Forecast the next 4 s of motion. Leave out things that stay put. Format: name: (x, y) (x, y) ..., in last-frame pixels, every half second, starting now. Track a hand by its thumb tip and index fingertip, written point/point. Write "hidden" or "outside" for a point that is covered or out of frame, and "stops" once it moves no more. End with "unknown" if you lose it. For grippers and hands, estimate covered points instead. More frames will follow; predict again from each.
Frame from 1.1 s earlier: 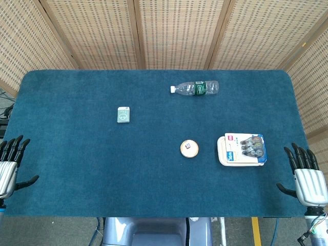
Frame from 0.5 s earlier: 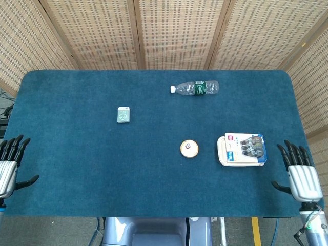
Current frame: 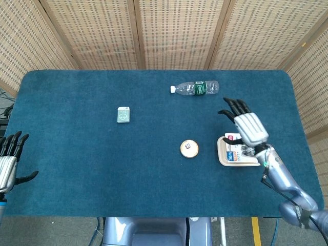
small white die: (188, 146) (188, 146) (188, 146) (188, 146) (188, 146) (188, 144) (190, 133) (188, 124) (177, 112)
left robot hand: (38, 172)/(28, 135) (37, 171)/(27, 134) (36, 170)/(26, 133) (36, 170)/(25, 133) (36, 169)/(25, 132) (36, 169)/(25, 132) (36, 170)/(25, 132) (34, 170)/(23, 132) (34, 169)/(22, 132)
right robot hand: (223, 139)/(218, 112) (201, 141)/(195, 122) (188, 149)/(183, 134) (187, 150)/(181, 138) (188, 149)/(184, 141) (189, 147)/(186, 140) (191, 136)/(189, 130) (193, 122)/(187, 100) (201, 121)/(195, 87)

